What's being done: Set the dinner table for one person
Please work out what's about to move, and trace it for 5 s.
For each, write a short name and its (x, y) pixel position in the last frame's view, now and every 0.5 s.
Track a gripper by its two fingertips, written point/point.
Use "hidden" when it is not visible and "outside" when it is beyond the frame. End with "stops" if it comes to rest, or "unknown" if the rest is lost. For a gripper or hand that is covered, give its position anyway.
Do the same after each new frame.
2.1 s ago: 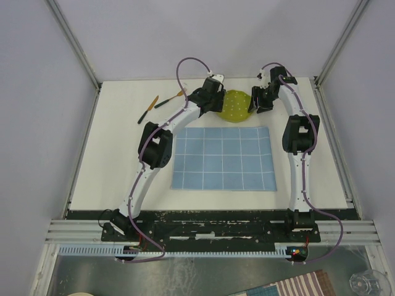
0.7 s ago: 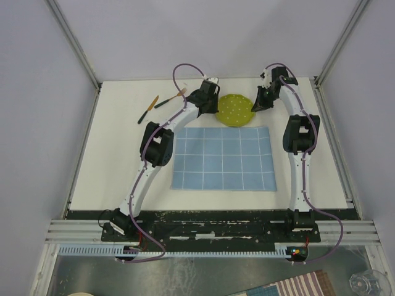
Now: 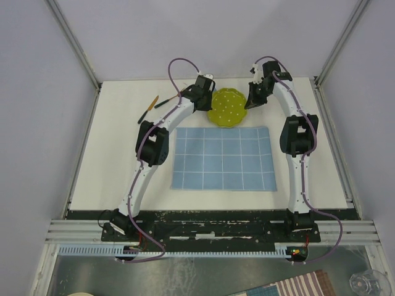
green dotted plate: (227, 108) (227, 107) (227, 105) (226, 103) (227, 114) (228, 126) (229, 136) (223, 138) (220, 140) stops
robot's left gripper: (209, 108)/(209, 108) (209, 108)/(209, 108) (209, 105)/(209, 105) (207, 103)/(207, 103) (206, 106)/(206, 106) (203, 122)/(203, 122) (213, 126)/(213, 126) (218, 126)/(218, 126) (191, 116)/(192, 116) (194, 125)/(197, 126) (197, 136)/(200, 137)
robot's right gripper: (245, 108)/(245, 108) (245, 108)/(245, 108) (246, 106)/(246, 106) (245, 105)/(245, 105) (245, 111)/(245, 111) (244, 125)/(244, 125) (236, 144)/(236, 144) (235, 140)/(235, 140) (238, 129)/(241, 128) (241, 137)/(246, 136) (239, 138)/(243, 137)

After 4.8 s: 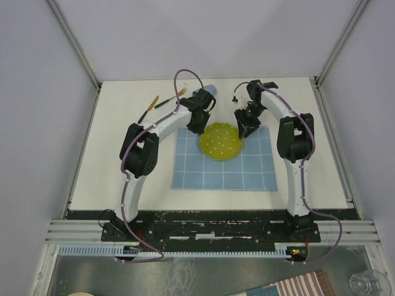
green dotted plate: (220, 141) (220, 141) (220, 141) (220, 142) (220, 143) (220, 146) (220, 150) (221, 155) stops
robot's left gripper: (196, 133)/(199, 134) (199, 135)/(202, 136) (201, 136)/(203, 137) (202, 137)/(202, 137) (203, 138)/(203, 138) (201, 143)/(201, 143) (200, 146)/(200, 146) (202, 150)/(202, 150) stops
robot's right gripper: (240, 138)/(244, 137) (238, 138)/(243, 137) (237, 139)/(242, 139) (241, 141)/(241, 141) (241, 140)/(241, 140) (241, 143)/(241, 143) (240, 147)/(240, 147) (242, 153)/(242, 153) stops

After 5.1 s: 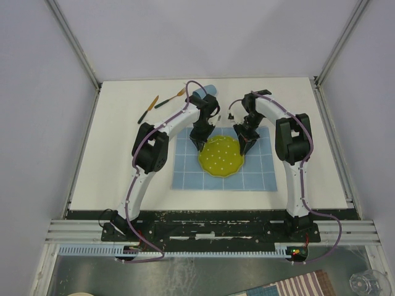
green dotted plate: (221, 157) (222, 157) (216, 156) (212, 155) stops
robot's left gripper: (202, 151)/(202, 151) (203, 150)/(204, 150) (200, 146)/(203, 147) (203, 143)/(205, 145) (193, 138)/(196, 139) (190, 140)/(192, 141) (191, 141)/(193, 142) (190, 145)/(194, 147) (191, 149)/(194, 150) stops
robot's right gripper: (242, 155)/(242, 155) (237, 158)/(243, 157) (234, 152)/(241, 150) (234, 155)/(237, 154) (242, 145)/(246, 144) (261, 127)/(266, 126) (257, 133)/(262, 133) (233, 145)/(239, 144) (232, 151)/(237, 151) (229, 154)/(230, 154) (230, 154)/(230, 154)

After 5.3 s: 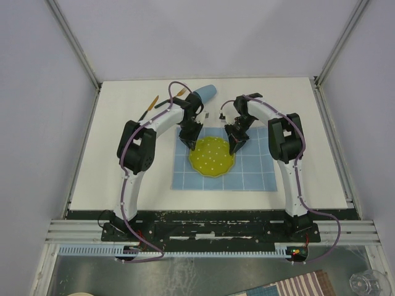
green dotted plate: (212, 157) (216, 158) (220, 158) (221, 159) (222, 159) (219, 156) stops
robot's left gripper: (194, 150)/(195, 150) (199, 150)/(200, 151) (202, 152)/(203, 152) (202, 151)/(206, 153) (196, 147)/(205, 151) (180, 101)/(192, 106) (186, 96)/(196, 102) (178, 91)/(187, 98) (181, 96)/(190, 103) (185, 87)/(196, 94) (189, 87)/(199, 94)
robot's right gripper: (231, 155)/(231, 155) (237, 155)/(237, 155) (240, 156)/(240, 156) (237, 156)/(241, 155) (234, 155)/(241, 154) (235, 123)/(242, 122) (233, 111)/(242, 108) (236, 111)/(246, 108) (236, 114)/(246, 110) stops

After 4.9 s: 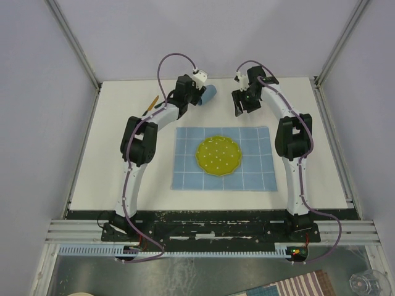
blue cup: (206, 94) (206, 92) (206, 91) (208, 92) (219, 101) (227, 112) stops
robot's left gripper: (187, 88)/(197, 95) (197, 93)/(199, 94) (197, 94)/(197, 94) (198, 91)/(198, 91) (211, 103)/(211, 103) (218, 112)/(218, 112) (217, 111)/(217, 111) (217, 112)/(217, 112) (217, 112)/(217, 112) (218, 111)/(221, 112) (218, 107)/(223, 109)
robot's right gripper: (237, 116)/(247, 112) (237, 117)/(247, 114) (236, 118)/(247, 115) (236, 116)/(247, 113) (229, 95)/(244, 90) (231, 99)/(246, 93) (231, 108)/(245, 102) (225, 113)/(234, 109) (233, 110)/(233, 110) (236, 108)/(236, 108) (238, 106)/(238, 106)

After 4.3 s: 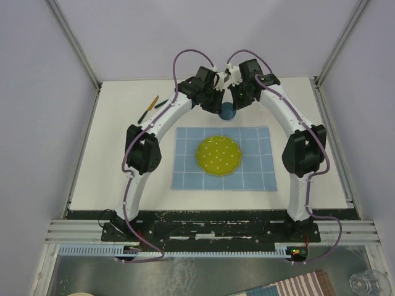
blue cup: (227, 111) (227, 111) (227, 110) (227, 110) (233, 114) (250, 120) (256, 129) stops
robot's left gripper: (218, 111)/(221, 112) (218, 107)/(223, 109) (217, 103)/(222, 105) (213, 101)/(220, 104) (203, 95)/(212, 99) (198, 94)/(206, 98) (196, 101)/(204, 105) stops
robot's right gripper: (235, 108)/(235, 108) (237, 106)/(237, 106) (238, 106)/(238, 106) (237, 107)/(237, 107) (241, 111)/(241, 111) (261, 114)/(261, 114) (264, 122)/(264, 122) (263, 129)/(263, 129) (262, 126)/(262, 126) (262, 125)/(262, 125) (259, 126)/(266, 124)

